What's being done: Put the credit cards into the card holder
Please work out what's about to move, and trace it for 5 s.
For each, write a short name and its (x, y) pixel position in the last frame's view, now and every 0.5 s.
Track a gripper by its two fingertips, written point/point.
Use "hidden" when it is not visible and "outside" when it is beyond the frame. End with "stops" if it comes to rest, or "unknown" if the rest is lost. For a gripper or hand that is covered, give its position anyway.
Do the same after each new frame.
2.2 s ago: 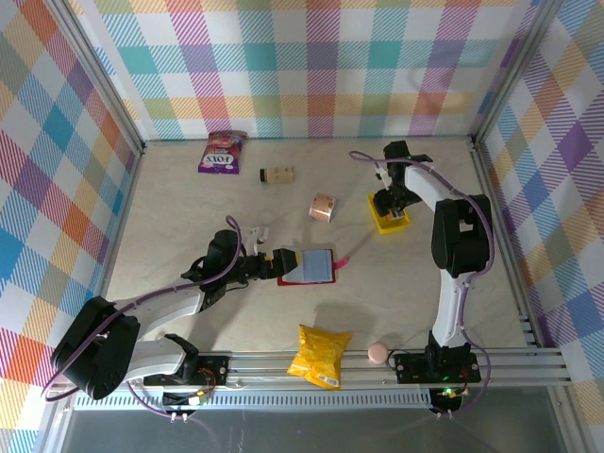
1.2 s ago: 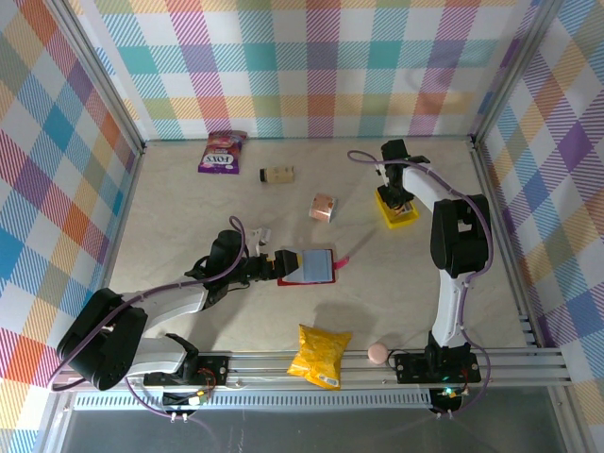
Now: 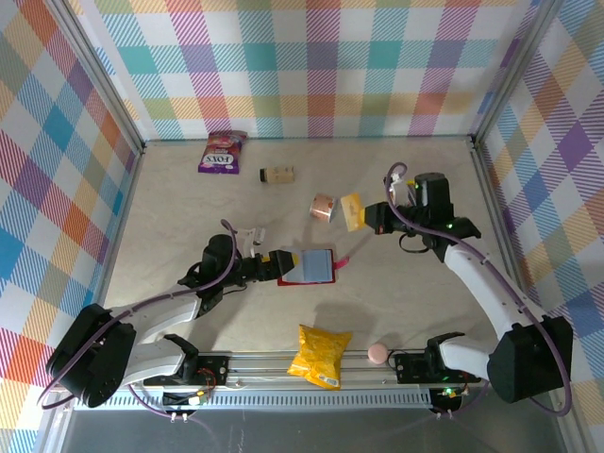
gold credit card: (354, 211) (317, 222) (307, 227) (308, 230) (314, 232) (321, 243) (324, 258) (318, 258) (313, 258) stops
robot's left gripper: (282, 261)/(297, 259) (282, 251)/(289, 248) (283, 236)/(286, 236) (297, 235)/(298, 235) (300, 234)/(300, 234) (295, 243)/(301, 239) (290, 262)/(294, 261) (282, 271)/(285, 270) (278, 277)/(282, 276) stops
robot's right gripper: (363, 213)/(363, 213) (324, 224)/(324, 224) (317, 225)/(317, 225) (315, 228)/(315, 228) (316, 231)/(316, 231) (337, 250)/(337, 250) (332, 264)/(332, 264) (320, 259)/(320, 259) (316, 259)/(316, 259) stops

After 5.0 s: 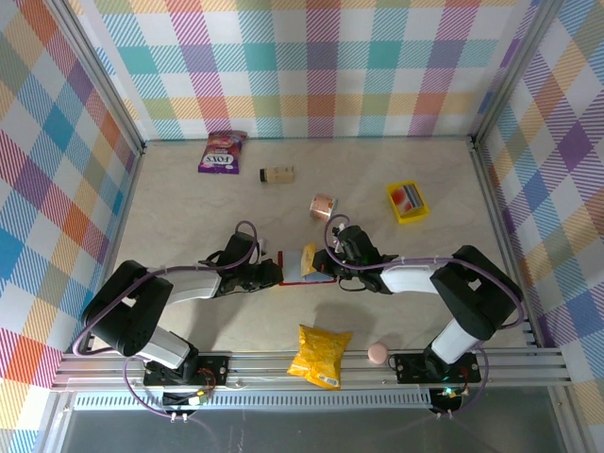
robot's right gripper: (314, 262)/(314, 262) (314, 264)/(314, 264) (316, 266)/(316, 266) (315, 267)/(315, 267) (315, 267)/(315, 267) (312, 268)/(312, 268) (309, 268)/(309, 268) (307, 269)/(316, 270) (307, 255)/(319, 255) (304, 260)/(316, 259) (299, 259)/(311, 257)

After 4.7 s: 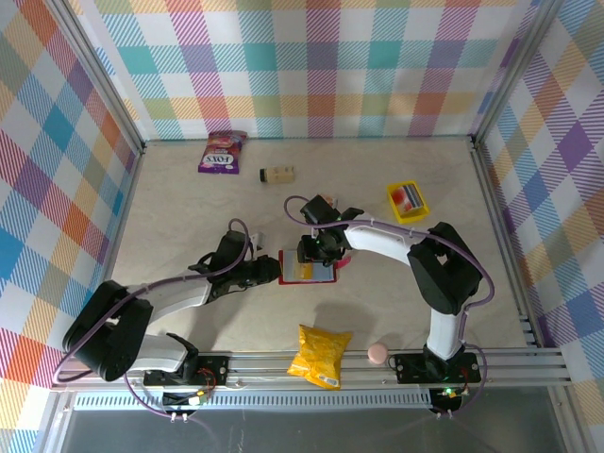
robot's right gripper: (304, 260)/(316, 259) (300, 261)/(312, 260) (299, 262)/(311, 260) (296, 263)/(307, 262) (290, 263)/(302, 262) (295, 258)/(307, 258) (295, 262)/(307, 261) stops

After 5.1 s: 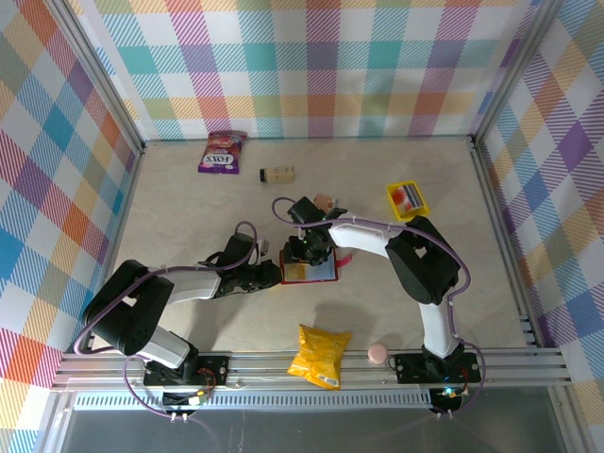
robot's right gripper: (289, 263)/(303, 262) (291, 260)/(304, 260) (292, 261)/(307, 260) (292, 263)/(308, 261) (290, 262)/(307, 261) (288, 263)/(304, 262) (287, 261)/(303, 260) (307, 251)/(325, 251) (309, 257)/(326, 255) (310, 257)/(327, 254) (304, 257)/(322, 256)

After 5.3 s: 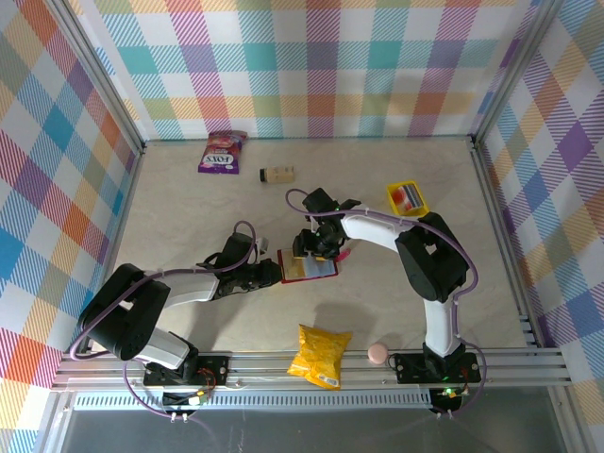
gold credit card: (293, 264) (292, 265) (291, 265) (291, 265) (291, 265) (291, 265) (291, 265) (293, 264) (301, 262) (309, 260) (309, 260)
red card holder: (308, 263) (307, 263) (306, 263) (305, 263) (305, 263) (305, 263) (305, 263) (307, 263) (315, 262) (323, 260) (323, 260)
robot's left gripper: (279, 275)/(281, 275) (278, 272)/(280, 272) (271, 267)/(273, 267) (266, 267)/(269, 267) (272, 273)/(275, 273) (272, 274)/(276, 273) (276, 267)/(280, 266) (276, 267)/(280, 266) (276, 268)/(280, 267) (278, 268)/(282, 267) (287, 271)/(291, 271)
robot's right gripper: (299, 257)/(315, 257) (293, 258)/(308, 259) (279, 256)/(294, 256) (288, 235)/(306, 235) (307, 256)/(326, 254) (341, 246)/(355, 246) (344, 251)/(353, 251) (349, 251)/(349, 251) (364, 251)/(364, 251) (348, 244)/(364, 245) (333, 249)/(351, 250)

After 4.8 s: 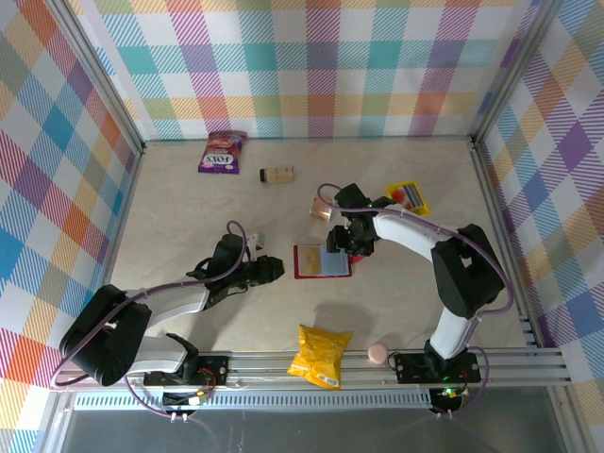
robot's left gripper: (281, 268)/(285, 267) (294, 262)/(299, 261) (296, 263)/(300, 262) (294, 268)/(299, 266) stops
robot's right gripper: (335, 251)/(354, 251) (330, 246)/(348, 246) (328, 246)/(347, 247) (327, 253)/(346, 253) (324, 253)/(343, 254) (320, 253)/(339, 252) (328, 250)/(348, 249) (324, 253)/(344, 252) stops

